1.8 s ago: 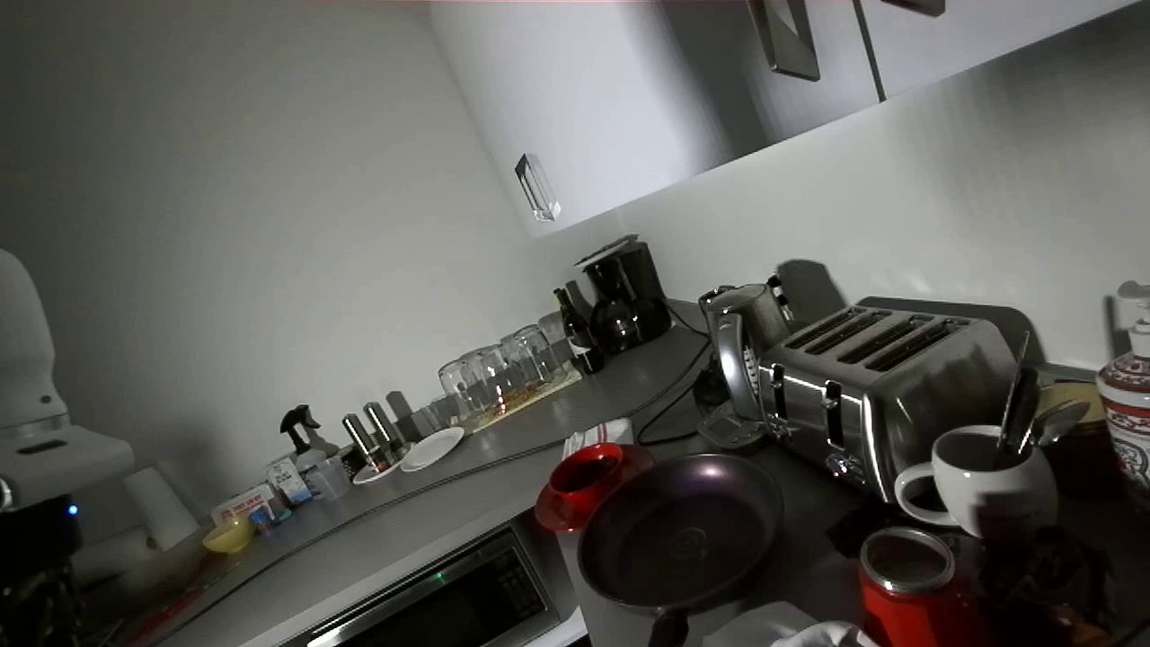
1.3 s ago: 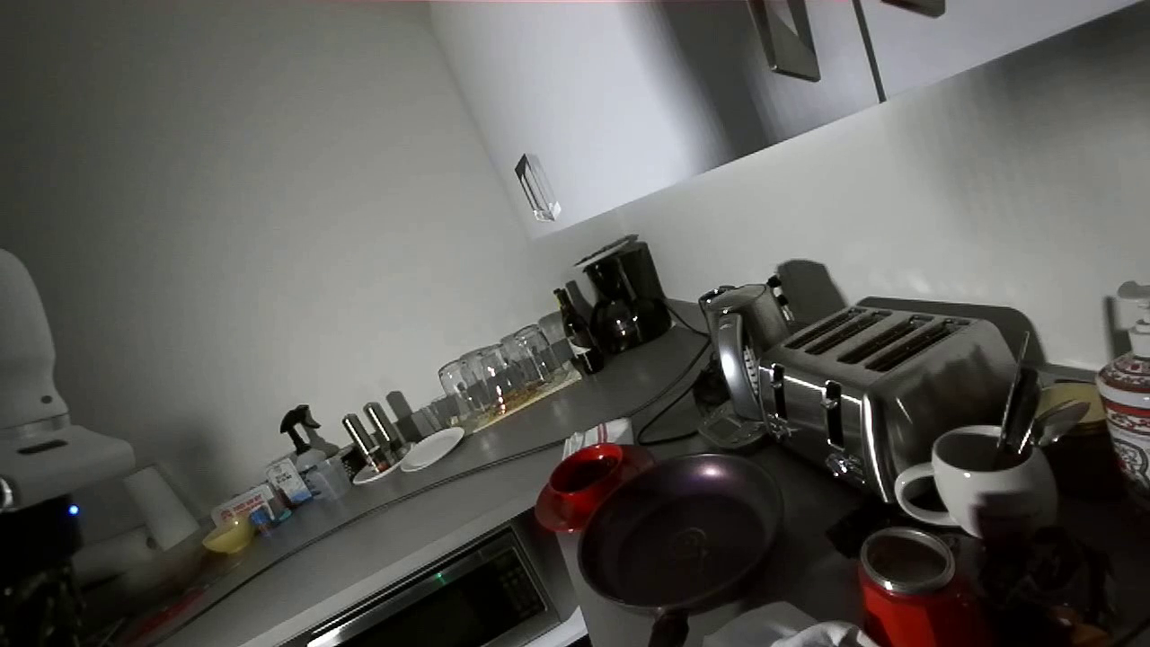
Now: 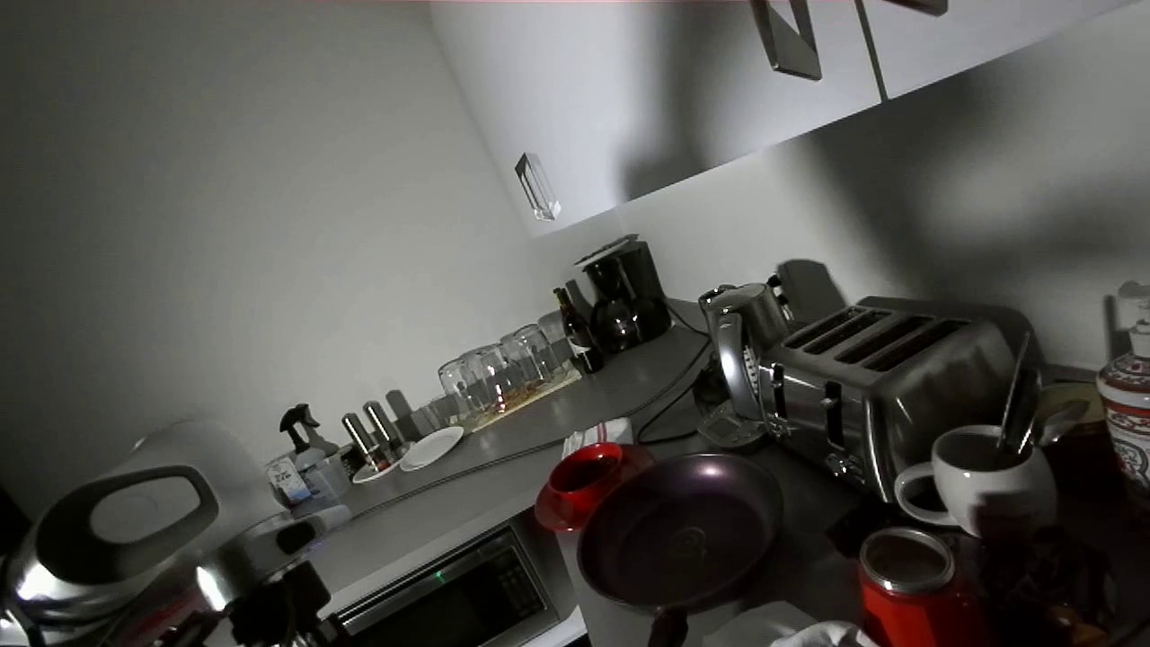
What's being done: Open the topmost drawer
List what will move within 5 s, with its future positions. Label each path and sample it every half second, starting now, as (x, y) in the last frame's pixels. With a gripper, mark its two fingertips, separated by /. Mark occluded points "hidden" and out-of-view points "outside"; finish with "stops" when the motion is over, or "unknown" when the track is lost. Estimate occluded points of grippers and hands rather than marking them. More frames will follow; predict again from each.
gripper: outside outside (471, 588)/(449, 644) (494, 595)/(475, 643) (494, 594)/(476, 642) (496, 600)/outside (496, 620)/outside (517, 601)/outside (558, 627)/outside (571, 631)/outside (565, 624)/outside

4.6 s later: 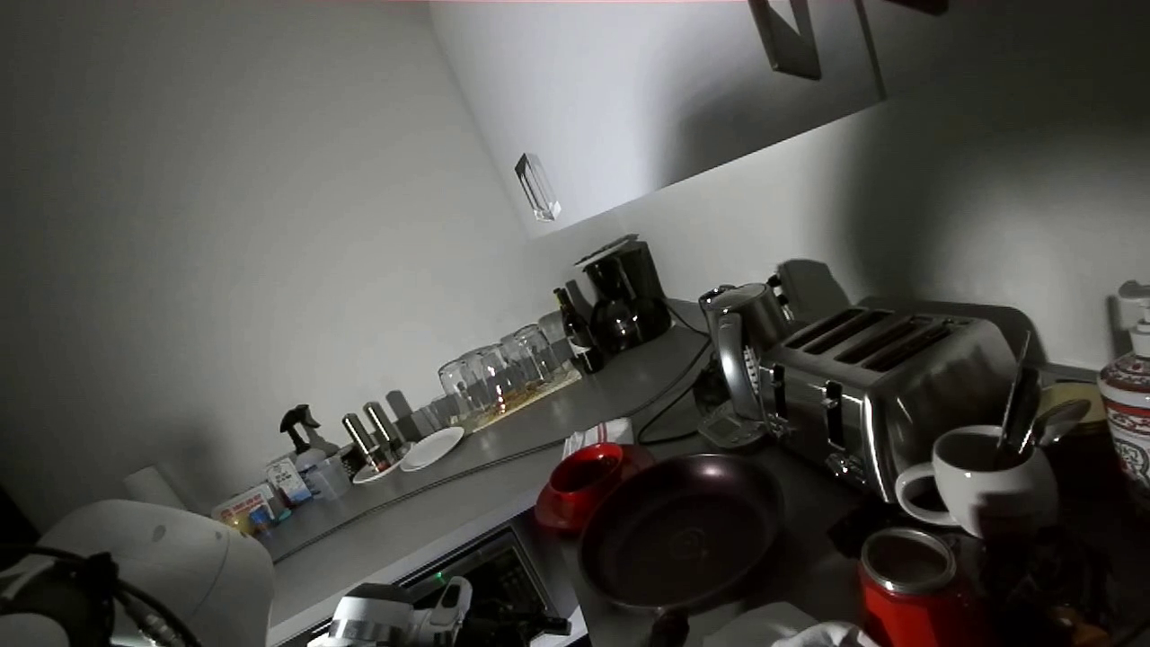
gripper: (570, 628)/outside (565, 624)/outside (570, 597)/outside (571, 593)/(570, 645) (573, 594)/outside (593, 600)/outside (601, 608)/outside (608, 623)/outside (608, 623)/(609, 632) stops

